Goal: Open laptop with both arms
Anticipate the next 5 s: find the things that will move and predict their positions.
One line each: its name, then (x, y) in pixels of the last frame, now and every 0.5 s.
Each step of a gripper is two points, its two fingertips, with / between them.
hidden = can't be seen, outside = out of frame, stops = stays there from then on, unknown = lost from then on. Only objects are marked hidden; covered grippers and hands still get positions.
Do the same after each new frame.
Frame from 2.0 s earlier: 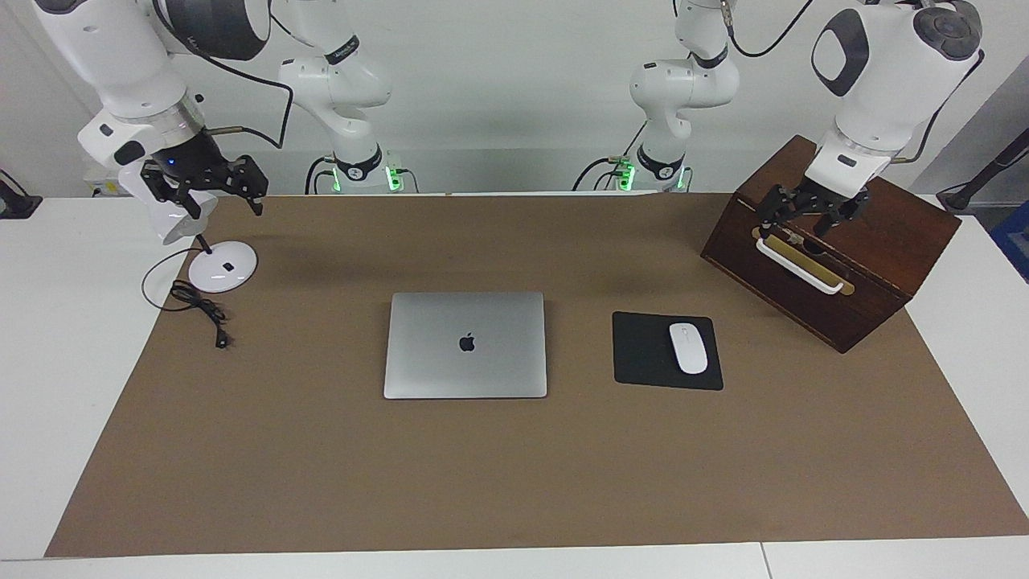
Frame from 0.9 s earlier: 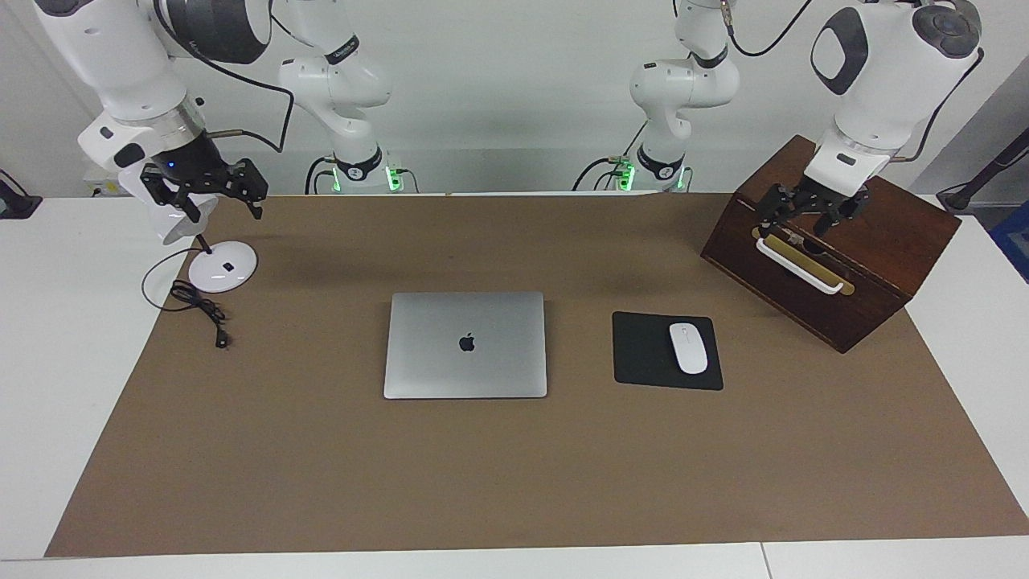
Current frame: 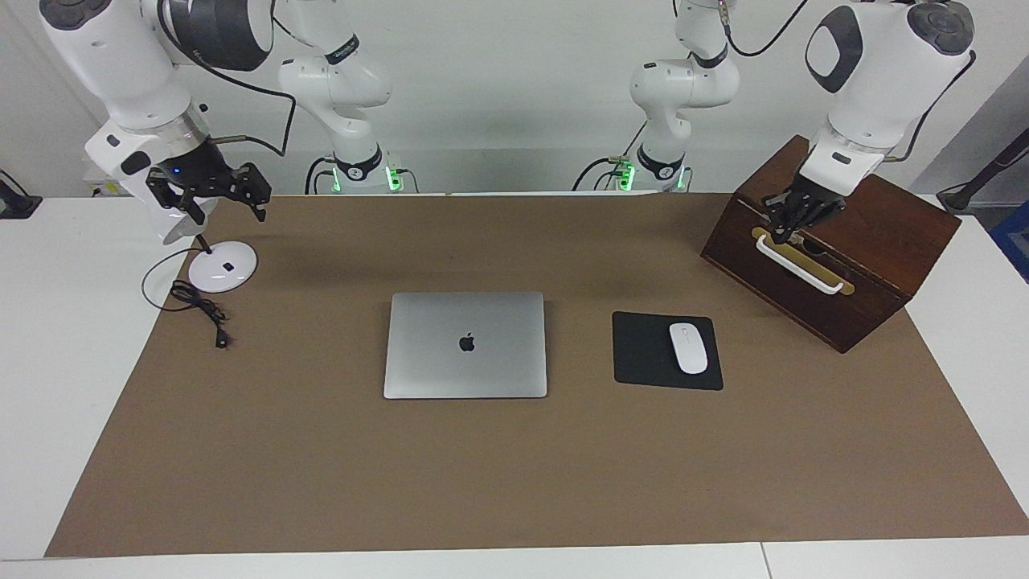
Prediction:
robot's left gripper: (779, 239)/(779, 239) (760, 251)/(761, 251) (709, 263)/(709, 263) (653, 260)/(654, 260) (607, 242)/(608, 243) (586, 240)/(587, 240) (559, 257)/(559, 257) (546, 267)/(546, 267) (539, 275)/(540, 275) (530, 286)/(531, 286) (529, 291)/(529, 291)
robot's right gripper: (203, 221)/(260, 218) (199, 229)/(257, 226) (224, 258)/(277, 255) (325, 289)/(366, 287) (414, 274)/(446, 272) (447, 268)/(473, 265) (464, 273)/(488, 272) (462, 278)/(485, 279) stops

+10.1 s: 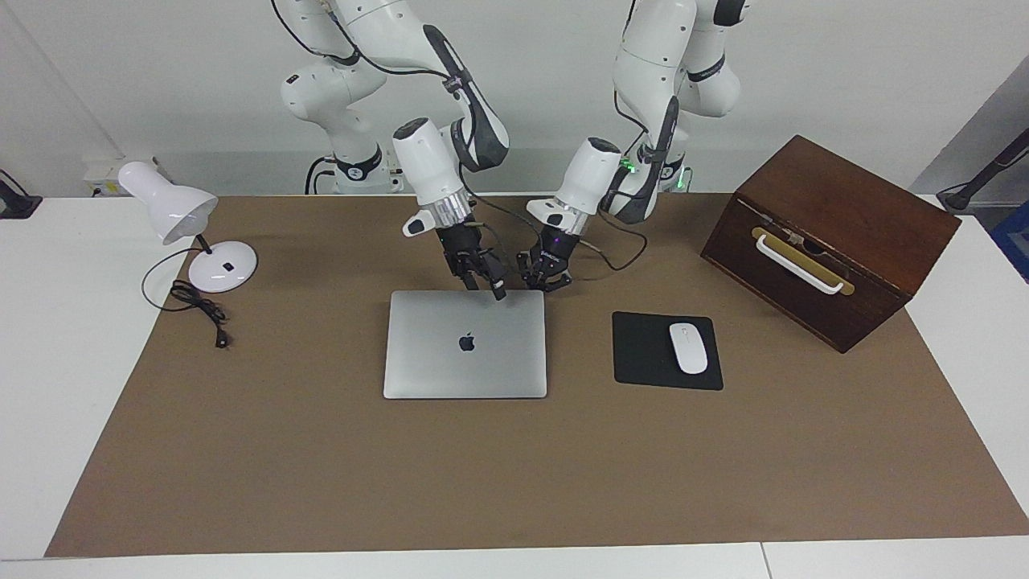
robot's right gripper: (476, 294)/(501, 298) (481, 297)/(506, 302) (486, 304)/(512, 310) (484, 312)/(511, 318) (469, 327)/(501, 334) (452, 342)/(487, 350) (436, 350)/(474, 359) (423, 358)/(461, 368) (398, 355)/(440, 363) (332, 347)/(382, 347) (244, 302)/(300, 298)

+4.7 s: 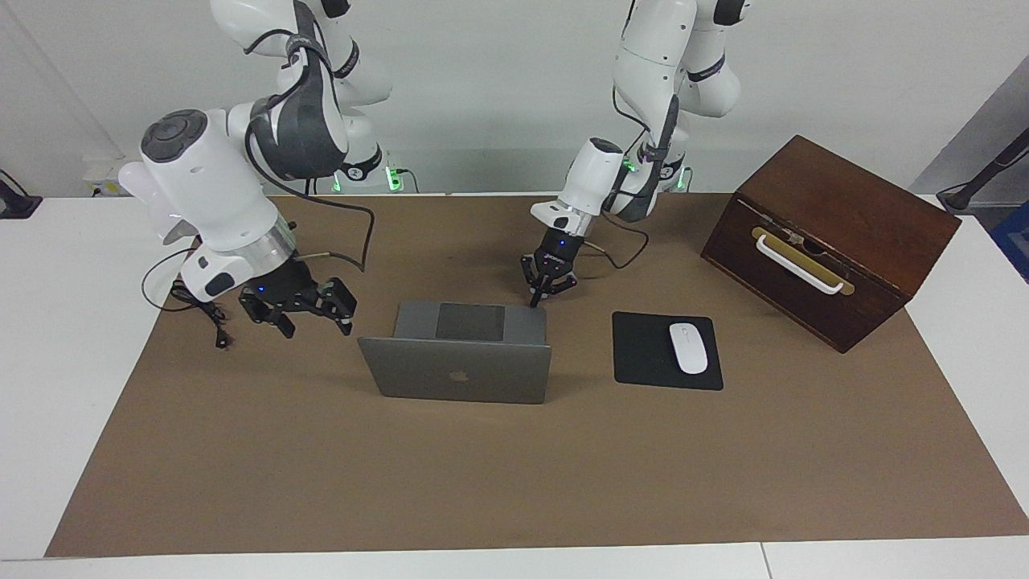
robot's left gripper: (532, 307)/(533, 307) (537, 293)/(537, 293) (550, 260)/(551, 261) (601, 228)/(601, 228) (637, 216)/(642, 217) (674, 210)/(715, 210) (732, 211)/(778, 207) (766, 203)/(813, 197) (762, 211)/(809, 206) (764, 225)/(809, 220) (765, 225)/(810, 220)
robot's right gripper: (293, 333)/(346, 331) (195, 272)/(255, 268) (142, 214)/(203, 212) (187, 206)/(243, 206) (186, 220)/(242, 220) (182, 227)/(239, 227) (187, 243)/(243, 242) (173, 248)/(232, 248) stops

